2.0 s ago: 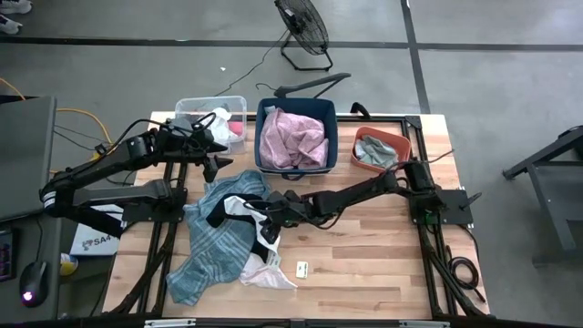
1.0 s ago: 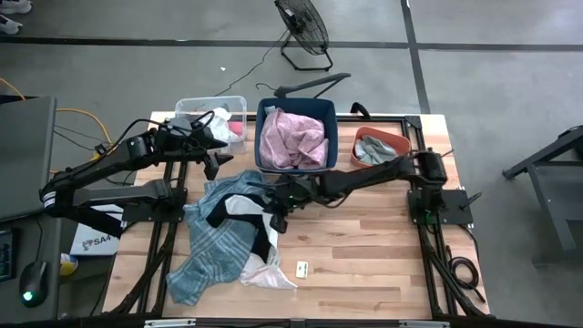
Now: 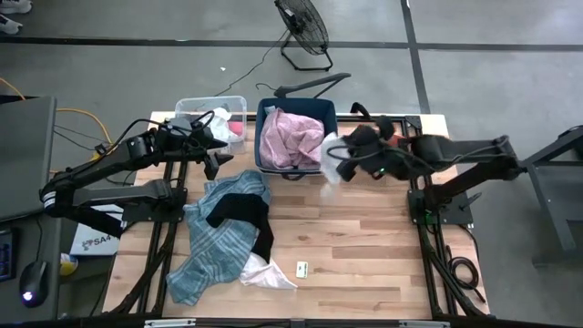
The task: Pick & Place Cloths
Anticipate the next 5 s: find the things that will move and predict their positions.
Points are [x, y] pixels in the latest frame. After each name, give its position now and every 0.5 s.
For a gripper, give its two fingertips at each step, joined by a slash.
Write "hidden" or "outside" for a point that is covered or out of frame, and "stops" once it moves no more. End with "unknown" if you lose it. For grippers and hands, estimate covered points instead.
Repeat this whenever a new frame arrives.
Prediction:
white sock: [332, 162] [366, 154] [376, 153] stops
robot's right gripper: [342, 139]/[342, 139] [378, 124]/[378, 124] [391, 114]/[391, 114] [394, 128]/[394, 128] [404, 127]/[404, 127] [386, 112]/[386, 112] [388, 114]/[388, 114] [397, 134]/[397, 134] [383, 153]/[383, 153] [379, 161]/[379, 161] [370, 159]/[378, 158]

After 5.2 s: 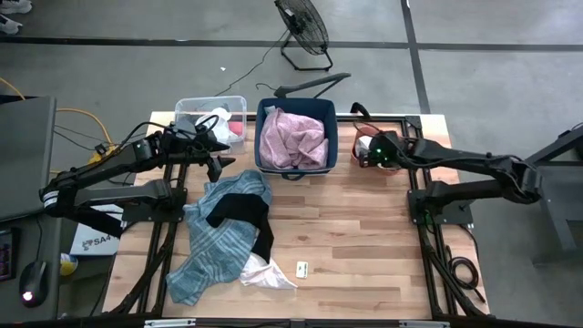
robot's left gripper: [229, 148]/[235, 159] [229, 148]/[235, 159] [230, 148]/[235, 159] [229, 148]/[235, 159] [229, 148]/[235, 160] [228, 165]/[230, 178] [229, 186]/[227, 200] [222, 191]/[228, 203] [219, 200]/[227, 210] [219, 206]/[225, 214] [222, 209]/[223, 211]
robot's right gripper: [369, 157]/[379, 156] [383, 143]/[384, 143] [381, 148]/[381, 148] [378, 151]/[378, 151] [378, 144]/[381, 144] [362, 158]/[372, 155] [357, 164]/[366, 159] stops

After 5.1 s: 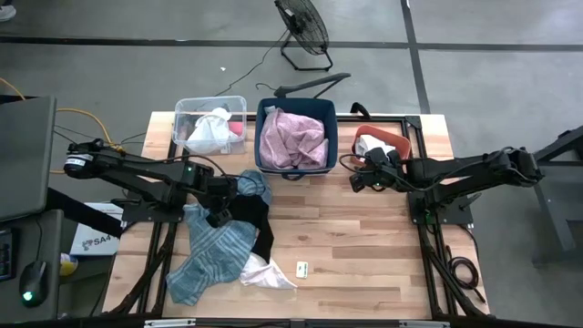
black sock: [250, 220] [254, 217] [264, 204] [274, 191] [283, 179] [284, 178] [285, 177] [284, 176] [281, 179] [284, 178] [308, 159]
robot's left gripper: [222, 209]/[223, 210] [235, 199]/[235, 199] [258, 181]/[258, 181] [272, 171]/[272, 171] [276, 164]/[276, 164] [277, 163]/[277, 163] [277, 163]/[277, 163] [278, 163]/[278, 163] [277, 164]/[277, 164] [277, 164]/[277, 164] [275, 151]/[277, 170]
robot's right gripper: [355, 167]/[364, 162] [351, 168]/[359, 162] [332, 173]/[338, 164] [315, 182]/[319, 170] [306, 176]/[309, 166] [300, 169]/[303, 160] [298, 167]/[300, 159] [296, 163]/[298, 156] [286, 163]/[287, 158] [292, 161]/[293, 161] [317, 138]/[318, 138]

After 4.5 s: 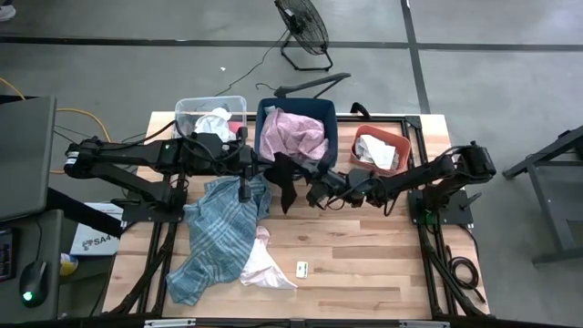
black sock: [284, 178] [308, 159] [346, 139] [357, 135] [350, 141] [367, 139] [384, 139] [381, 147] stops
robot's left gripper: [277, 164]/[277, 164] [275, 151]/[277, 170] [266, 145]/[270, 166] [260, 146]/[263, 168] [258, 148]/[260, 169] stops
robot's right gripper: [292, 161]/[293, 161] [317, 138]/[318, 138] [364, 115]/[364, 115] [387, 106]/[387, 106] [369, 117]/[369, 117] [382, 120]/[382, 120] [394, 114]/[394, 114] [387, 134]/[387, 134] [382, 147]/[382, 147] [384, 154]/[384, 154] [380, 150]/[385, 148]

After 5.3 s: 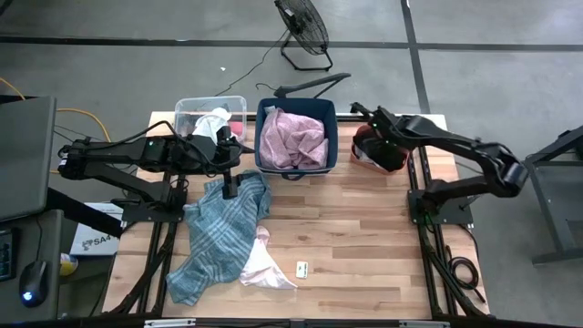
blue striped shirt: [220, 235] [220, 235] [220, 235] [220, 235] [220, 235] [220, 235] [222, 235] [232, 208] [249, 154] [269, 116] [291, 104]
robot's left gripper: [255, 152]/[258, 172] [243, 159]/[246, 178] [224, 183]/[229, 199] [231, 189]/[236, 203] [231, 195]/[236, 209] [231, 202]/[234, 207] [237, 202]/[237, 203] [243, 180]/[243, 181] [242, 134]/[242, 135] [254, 96]/[255, 98] [281, 58]/[282, 60]
robot's right gripper: [379, 145]/[390, 142] [379, 146]/[390, 143] [368, 158]/[379, 153] [365, 162]/[375, 158] [364, 162]/[374, 156] [363, 161]/[373, 156] [360, 166]/[370, 160] [358, 166]/[368, 160] [359, 163]/[369, 157] stops

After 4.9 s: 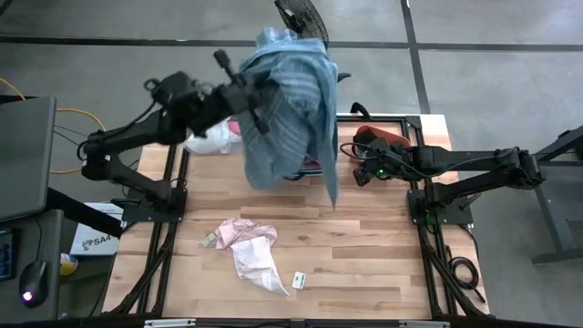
blue striped shirt: [291, 108] [292, 85] [291, 79] [290, 97] [289, 115] [290, 127] [293, 134] [295, 140] stops
robot's left gripper: [278, 67]/[279, 69] [282, 38]/[282, 39] [279, 24]/[280, 25] [291, 43]/[292, 44] [279, 75]/[279, 76] [293, 109]/[293, 110] [300, 130]/[300, 130] [298, 123]/[303, 132] [281, 107]/[285, 122] [256, 133]/[256, 134] [276, 135]/[276, 135]

